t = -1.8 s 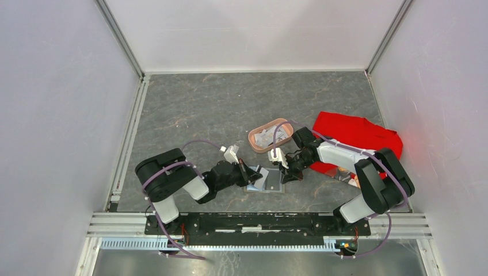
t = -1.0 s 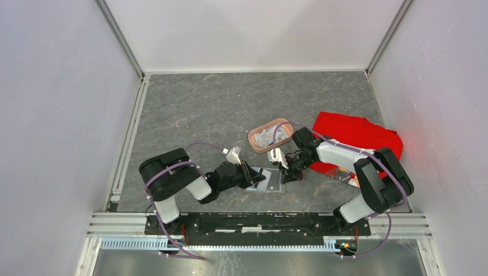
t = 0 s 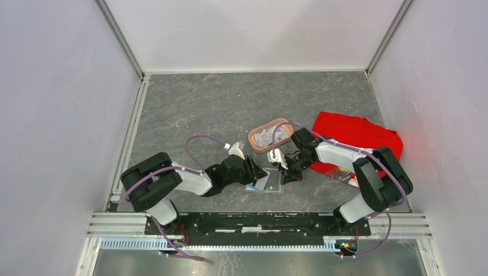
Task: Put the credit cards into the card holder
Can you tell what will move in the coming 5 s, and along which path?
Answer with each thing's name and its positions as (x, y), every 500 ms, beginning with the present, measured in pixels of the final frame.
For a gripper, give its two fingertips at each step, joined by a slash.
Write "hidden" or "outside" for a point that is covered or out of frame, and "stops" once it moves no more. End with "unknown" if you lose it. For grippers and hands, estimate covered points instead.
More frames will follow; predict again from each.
robot's right gripper: (281, 183)/(281, 183) (281, 183)/(281, 183) (281, 183)/(281, 183) (280, 183)/(280, 183) (281, 184)/(281, 184) (276, 184)/(276, 184) (264, 186)/(264, 186) (261, 198)/(256, 188) (258, 196)/(253, 183) (258, 195)/(254, 182) (259, 190)/(256, 180)

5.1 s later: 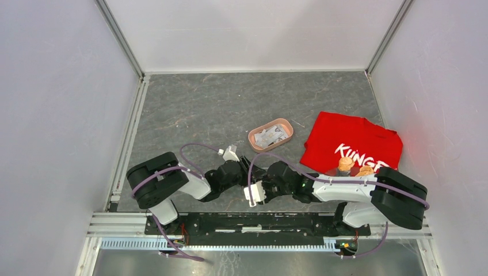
white credit card with black stripe: hidden hidden hidden hidden (249, 178) (255, 177) (259, 177) (259, 179) (259, 181) (260, 181) (248, 178)
robot's left gripper: (260, 175)/(265, 172) (256, 177)/(261, 173) (253, 178)/(258, 175) (252, 179)/(253, 178) (249, 178)/(249, 178) (258, 175)/(258, 175) (261, 176)/(262, 179) (243, 173)/(251, 184) (252, 180)/(255, 186) (257, 181)/(257, 181) (244, 178)/(244, 178)
robot's right gripper: (259, 190)/(256, 181) (259, 189)/(257, 181) (260, 188)/(258, 180) (262, 186)/(260, 175) (265, 182)/(263, 168) (265, 179)/(261, 165) (264, 176)/(264, 176) (264, 177)/(264, 177) (264, 177)/(264, 177) (264, 177)/(264, 177) (271, 166)/(272, 159)

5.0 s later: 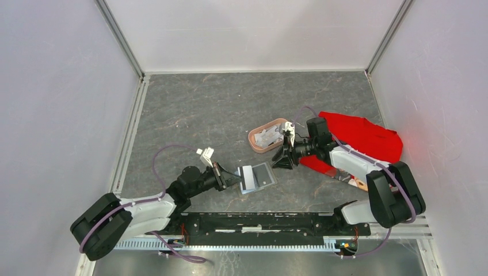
white credit card with black stripe: (247, 178) (243, 181) (248, 179) (250, 179) (252, 178) (253, 178) (254, 178) (256, 178) (257, 178) (261, 177) (263, 177)
robot's left gripper: (243, 178)/(243, 178) (241, 180)/(241, 180) (245, 179)/(245, 179) (247, 179)/(247, 179) (248, 179)/(248, 179) (247, 178)/(247, 178) (250, 178)/(250, 178) (252, 178)/(252, 178) (253, 178)/(253, 178) (257, 177)/(257, 177) (258, 178)/(261, 176)
robot's right gripper: (271, 166)/(272, 160) (274, 171)/(275, 166) stops

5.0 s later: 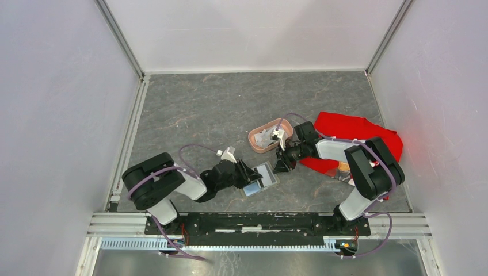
robot's right gripper: (273, 171)/(274, 169) (273, 168)/(274, 165) (264, 178)/(264, 178) (265, 179)/(265, 179) (266, 180)/(266, 178) (276, 169)/(276, 169) (275, 167)/(275, 167) (274, 169)/(274, 168) (274, 169)/(274, 168) (274, 169)/(274, 168) (274, 170)/(276, 164)

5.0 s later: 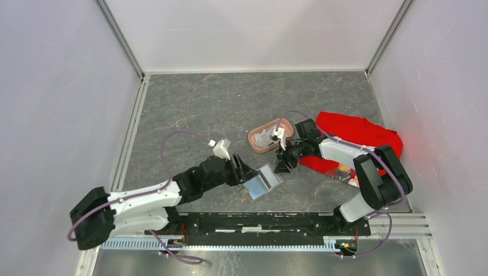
grey folding card holder: (262, 181) (263, 181) (265, 180) (266, 179) (264, 175) (272, 173) (280, 171) stops
robot's left gripper: (249, 174)/(257, 172) (233, 194)/(248, 190) (244, 190)/(250, 188) (245, 183)/(245, 183) (242, 172)/(242, 172) (267, 165)/(267, 165) (276, 162)/(276, 161) (287, 159)/(291, 158) (299, 148)/(303, 147) (291, 130)/(298, 130) (242, 157)/(255, 157)
robot's right gripper: (274, 171)/(276, 164) (274, 174)/(276, 168) (274, 174)/(276, 168) (275, 174)/(277, 167) (279, 168)/(282, 163) (280, 166)/(282, 163) (290, 157)/(291, 155) (294, 159)/(295, 158) (305, 150)/(306, 146) (288, 174)/(287, 170) (280, 170)/(280, 170)

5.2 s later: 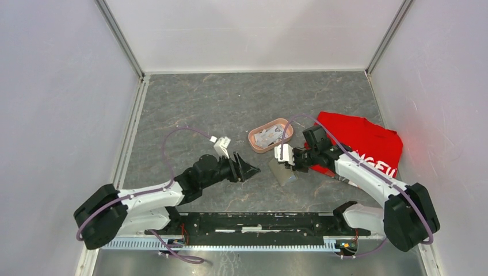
grey folding card holder: (282, 170) (283, 170) (284, 169) (286, 169) (287, 168) (284, 168) (285, 168) (284, 168) (282, 169) hidden (276, 180)
robot's left gripper: (251, 169)/(259, 169) (276, 170)/(283, 170) (269, 172)/(278, 172) (278, 170)/(285, 170) (281, 169)/(288, 169) (260, 178)/(274, 176) (270, 175)/(281, 170) (278, 169)/(284, 165) (284, 167)/(284, 167) (272, 166)/(272, 166) (272, 176)/(272, 176)
robot's right gripper: (285, 167)/(285, 167) (295, 170)/(295, 169) (295, 167)/(298, 158) (294, 176)/(295, 166) (295, 170)/(296, 168) (293, 168)/(293, 168) (293, 168)/(293, 168) (293, 168)/(293, 168) (297, 169)/(298, 165) (306, 162)/(309, 155) (311, 161)/(315, 154)

